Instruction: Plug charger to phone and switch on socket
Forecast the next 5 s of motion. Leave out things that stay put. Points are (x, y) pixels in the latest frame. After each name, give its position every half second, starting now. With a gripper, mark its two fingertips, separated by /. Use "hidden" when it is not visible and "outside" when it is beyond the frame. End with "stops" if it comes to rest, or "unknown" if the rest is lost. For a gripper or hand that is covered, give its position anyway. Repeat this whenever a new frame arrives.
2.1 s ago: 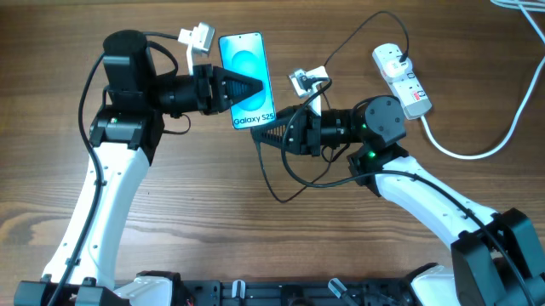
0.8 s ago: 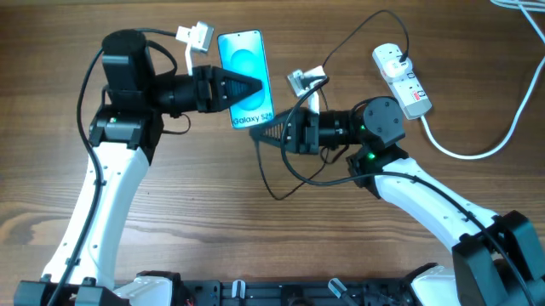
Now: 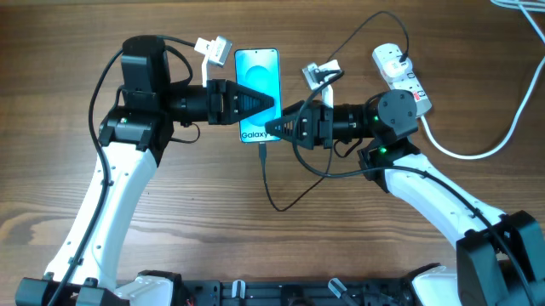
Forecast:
blue-screen Galaxy phone: (259, 95) (266, 96) (283, 115) (296, 111) (309, 108) (290, 123) (274, 134) stops
black charger cable: (332, 122) (333, 122) (341, 126) (348, 122) (355, 119) (352, 124) stops
robot's left gripper: (271, 101)/(271, 101) (276, 101)/(278, 102) (227, 104)/(242, 95) (179, 125)/(215, 107) (178, 131)/(214, 112) stops
robot's right gripper: (267, 128)/(265, 123) (262, 131)/(262, 131) (276, 140)/(276, 140) (318, 142)/(319, 142) (320, 138)/(321, 138) (273, 154)/(274, 154) (266, 153)/(274, 155) (263, 146)/(279, 150) (272, 145)/(296, 148) (303, 108)/(342, 104) (406, 66)/(448, 75)

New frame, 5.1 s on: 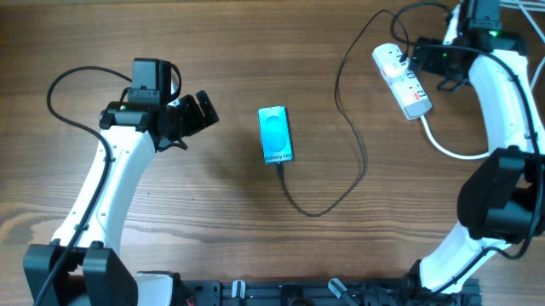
robot's right gripper: (416, 60)/(457, 70) (426, 68)/(462, 82) (420, 73)/(454, 86) (420, 70)/(454, 83) (418, 76)/(451, 89) (412, 73)/(444, 86) (413, 72)/(445, 85) (417, 72)/(450, 85) (413, 74)/(445, 87) stops

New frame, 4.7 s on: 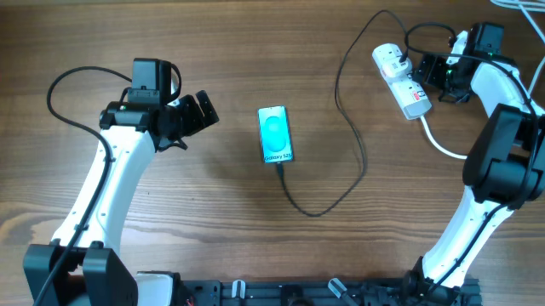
robot's left gripper: (178, 131)/(214, 112) (178, 131)/(214, 112) (178, 131)/(214, 112) (178, 131)/(214, 112) (178, 131)/(214, 112) (174, 128)/(210, 109) (170, 156)/(204, 140) (176, 179)/(208, 165) (166, 174)/(200, 165) (155, 163)/(197, 162) (153, 161)/(197, 163)
robot's right gripper: (412, 75)/(444, 88) (411, 76)/(443, 90) (409, 76)/(441, 90) (425, 63)/(461, 76) stops

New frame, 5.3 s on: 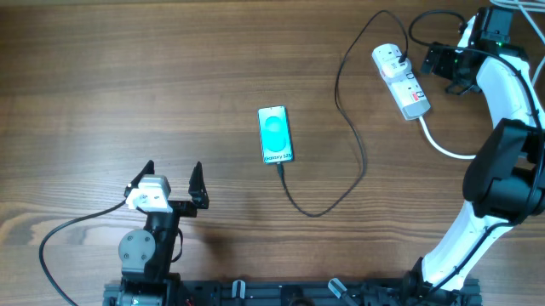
robot's right gripper: (425, 63)/(461, 76) (432, 53)/(470, 66) (474, 5)/(528, 20) (400, 109)/(443, 112) (374, 164)/(411, 162) (368, 175)/(405, 169) (368, 169)/(409, 156) (375, 165)/(419, 151) stops

